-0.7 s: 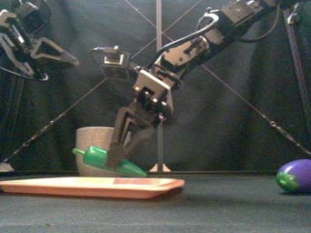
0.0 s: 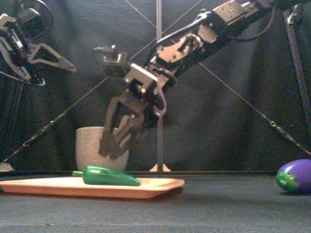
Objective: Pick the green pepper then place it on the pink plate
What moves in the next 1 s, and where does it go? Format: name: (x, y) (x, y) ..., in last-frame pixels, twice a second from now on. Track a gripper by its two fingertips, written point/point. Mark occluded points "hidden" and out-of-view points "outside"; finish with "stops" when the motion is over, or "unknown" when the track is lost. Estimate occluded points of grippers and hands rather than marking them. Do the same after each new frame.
right gripper: (102, 156)/(112, 159) (130, 88)/(134, 99) (176, 56)/(174, 67)

